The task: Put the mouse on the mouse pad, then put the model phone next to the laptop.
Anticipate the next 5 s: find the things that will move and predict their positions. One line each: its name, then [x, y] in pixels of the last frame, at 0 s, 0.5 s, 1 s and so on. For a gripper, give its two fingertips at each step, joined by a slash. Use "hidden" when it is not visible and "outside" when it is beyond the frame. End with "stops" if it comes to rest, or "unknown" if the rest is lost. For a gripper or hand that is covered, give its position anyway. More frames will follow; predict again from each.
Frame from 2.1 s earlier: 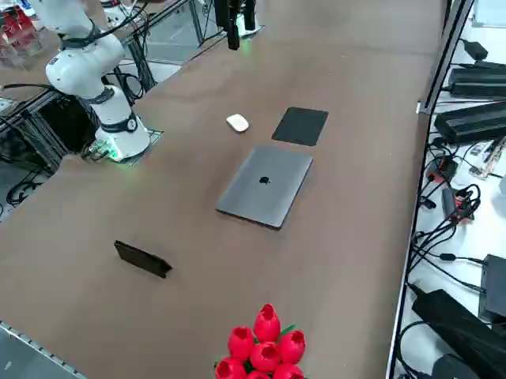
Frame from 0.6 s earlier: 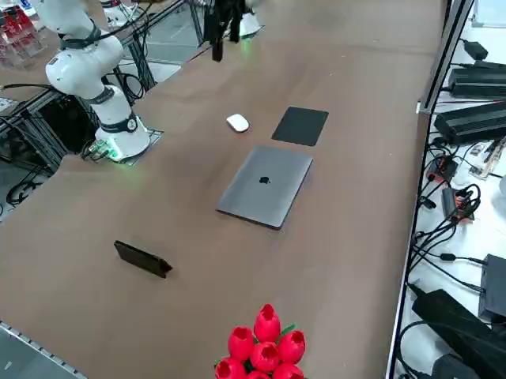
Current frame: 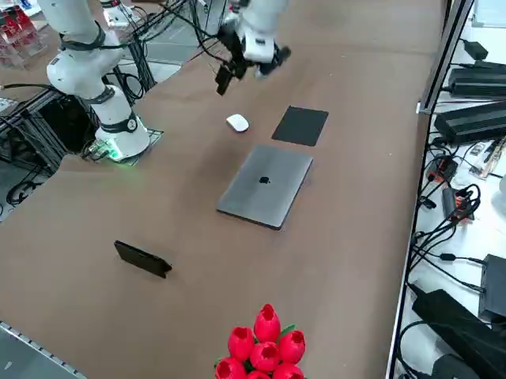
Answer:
white computer mouse: [237, 122] [237, 122] [237, 122] [237, 122] [237, 122] [238, 122] [240, 119] [247, 117] [271, 116] [295, 116] [303, 117]
gripper: [221, 93]/[240, 79] [229, 99]/[251, 90] [228, 106]/[250, 100] [228, 117]/[249, 110] [229, 127]/[249, 119] [229, 128]/[249, 120] [231, 128]/[247, 121] [238, 120]/[254, 113] [264, 110]/[275, 99] [296, 118]/[304, 107] [301, 128]/[308, 117]

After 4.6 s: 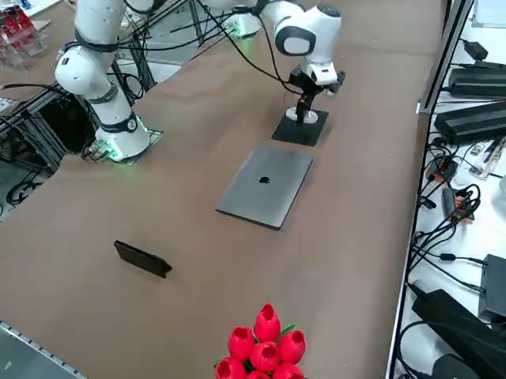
gripper: [299, 123]/[306, 112] [301, 128]/[308, 117] [304, 128]/[310, 116] [304, 130]/[310, 118] [304, 129]/[311, 115] [297, 109]/[307, 95] [264, 125]/[282, 110] [211, 187]/[236, 168] [155, 231]/[183, 208] [125, 257]/[151, 233] [122, 258]/[148, 235]

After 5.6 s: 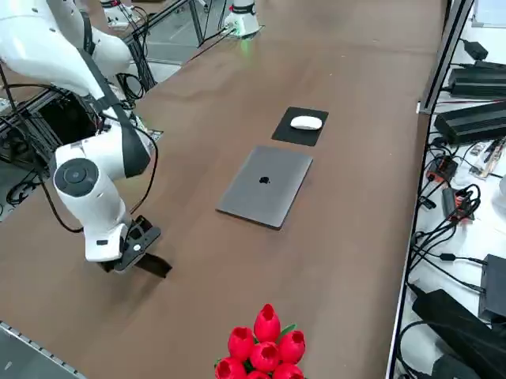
dark green model phone: [142, 259] [157, 247] [171, 235] [185, 223] [198, 226] [212, 229] [225, 231] [226, 235] [226, 240] stops
gripper: [121, 269]/[146, 245] [133, 266]/[143, 256] [141, 252]/[146, 247] [180, 229]/[183, 224] [214, 225]/[217, 220] [217, 227]/[219, 222] [222, 230]/[224, 225] [223, 230]/[225, 224] [218, 240]/[225, 221] [201, 267]/[213, 235] [214, 260]/[225, 227]

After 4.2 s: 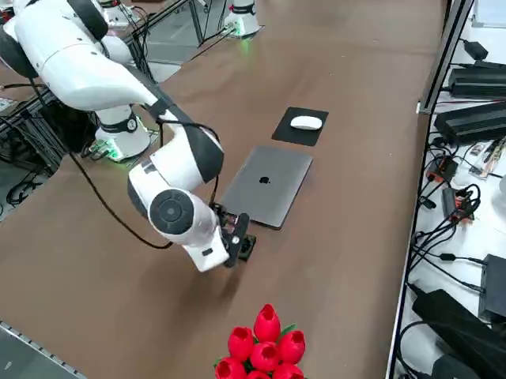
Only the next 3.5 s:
gripper: [211, 253]/[222, 223] [199, 275]/[211, 241] [237, 225]/[248, 195] [254, 154]/[266, 129] [249, 101]/[265, 77] [241, 77]/[260, 57] [229, 73]/[249, 53] [223, 62]/[242, 45]

